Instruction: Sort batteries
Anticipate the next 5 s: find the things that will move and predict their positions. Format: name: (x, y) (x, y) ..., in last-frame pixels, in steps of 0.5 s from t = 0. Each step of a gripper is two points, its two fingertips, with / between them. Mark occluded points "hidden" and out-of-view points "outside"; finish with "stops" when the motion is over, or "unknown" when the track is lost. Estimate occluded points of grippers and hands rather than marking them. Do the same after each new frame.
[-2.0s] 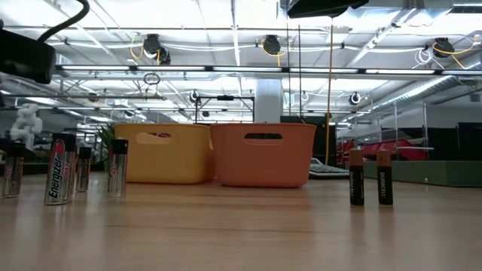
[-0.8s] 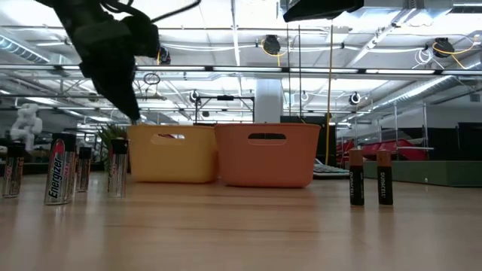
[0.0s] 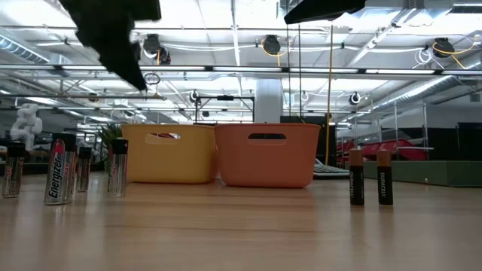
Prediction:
silver Energizer battery: (84, 169) (84, 169) (84, 169) (84, 169) (84, 169) (84, 169) (82, 169) (79, 169) (111, 112) (147, 107) hidden
robot's left gripper: (145, 89)/(141, 82) (92, 136)/(68, 135) (97, 148)/(74, 150) (96, 158)/(74, 161) (100, 157)/(79, 160) (99, 163)/(80, 165) (96, 167)/(78, 170) (87, 169)/(82, 169) (103, 109)/(99, 107) (159, 112)/(158, 112) (162, 78)/(157, 75)

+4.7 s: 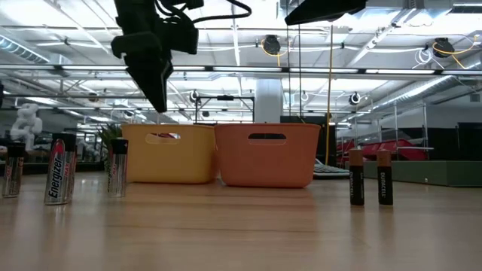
silver Energizer battery: (117, 168) (117, 168) (117, 168) (117, 168) (121, 168) (153, 136) (182, 106) (168, 134) (168, 138) hidden hidden
robot's left gripper: (163, 112)/(161, 113) (140, 77)/(127, 72) (145, 122)/(117, 116) (137, 165)/(102, 167) (135, 173)/(114, 176) (164, 155)/(158, 156) (190, 84)/(188, 84) (173, 135)/(172, 136) (185, 114)/(182, 115) (161, 64)/(148, 55) (93, 75)/(40, 58)

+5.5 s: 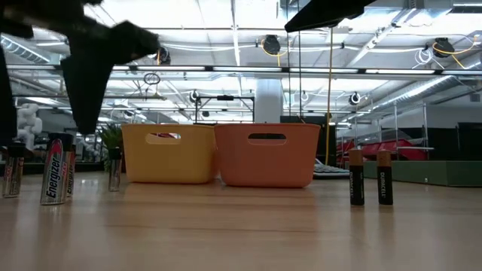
robot's left gripper: (89, 136)/(8, 140) (96, 171)/(25, 181) (85, 176)/(43, 182) (87, 176)/(70, 178) (188, 81)/(185, 81) (180, 136)/(178, 137) (181, 126)/(176, 129) (153, 86)/(135, 86) (124, 53)/(96, 58) (135, 50)/(127, 50) (143, 81)/(140, 84)
robot's right gripper: (290, 24)/(287, 28) (290, 24)/(287, 28) (290, 24)/(287, 28) (290, 24)/(287, 28) (290, 24)/(287, 28) (290, 25)/(287, 28) (290, 25)/(287, 29) (292, 28)/(289, 32) (289, 19)/(286, 23) (291, 53)/(295, 56) (285, 73)/(285, 76)

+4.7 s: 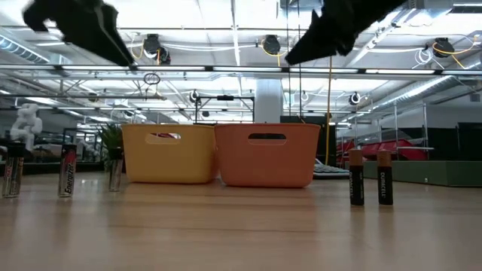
robot's left gripper: (134, 63)/(130, 66) (155, 77)/(153, 80) (165, 72)/(164, 74) (165, 73)/(164, 74) (165, 72)/(164, 73) (165, 72)/(164, 74) (165, 73)/(164, 74) (164, 73)/(164, 75) (164, 74)/(163, 75) (166, 77)/(164, 78) (169, 81)/(169, 82)
robot's right gripper: (287, 61)/(289, 63) (313, 109)/(311, 110) (342, 110)/(334, 114) (355, 155)/(342, 154) (366, 166)/(349, 164) (357, 182)/(340, 179) (353, 187)/(342, 185) (328, 154)/(327, 154) (269, 100)/(268, 101) (301, 63)/(283, 75) (342, 90)/(315, 93)

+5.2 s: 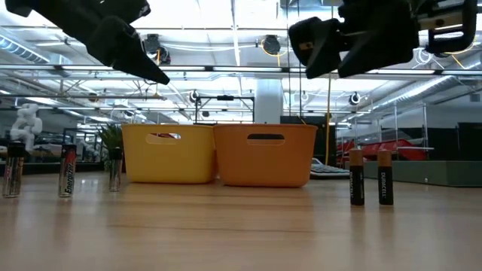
silver Energizer battery: (68, 171) (68, 171) (68, 171) (71, 172) (75, 172) (80, 175) (91, 183) (102, 190) stops
silver Energizer battery: (14, 170) (14, 170) (14, 170) (17, 171) (21, 173) (23, 176) (19, 186) (14, 196) stops
black and copper Duracell battery: (356, 177) (356, 177) (356, 177) (357, 177) (357, 177) (350, 170) (317, 134) (284, 99) hidden hidden hidden
robot's left gripper: (169, 81)/(169, 82) (191, 58)/(186, 50) (251, 74)/(244, 63) (309, 111)/(318, 103) (339, 150)/(356, 144) (355, 172)/(376, 171) (353, 170)/(357, 170) (289, 98)/(291, 98) (267, 138)/(268, 139) (273, 104)/(275, 103) (314, 89)/(311, 80)
robot's right gripper: (334, 72)/(307, 74) (294, 73)/(288, 75) (283, 20)/(282, 23) (289, 36)/(289, 38) (295, 30)/(295, 32) (298, 28)/(298, 30) (300, 34)/(299, 35) (302, 31)/(301, 33) (303, 33)/(302, 35) (303, 35)/(303, 37) (301, 31)/(301, 32)

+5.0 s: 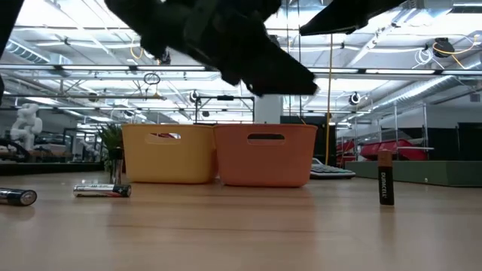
silver Energizer battery: (115, 169) (115, 169) (115, 169) (132, 140) (148, 111) (161, 88) hidden hidden hidden hidden hidden
robot's left gripper: (314, 89)/(311, 80) (257, 117)/(248, 113) (153, 138)/(135, 141) (131, 174)/(113, 181) (127, 177)/(124, 178) (169, 108)/(168, 108) (169, 85)/(165, 77) (34, 83)/outside outside outside outside

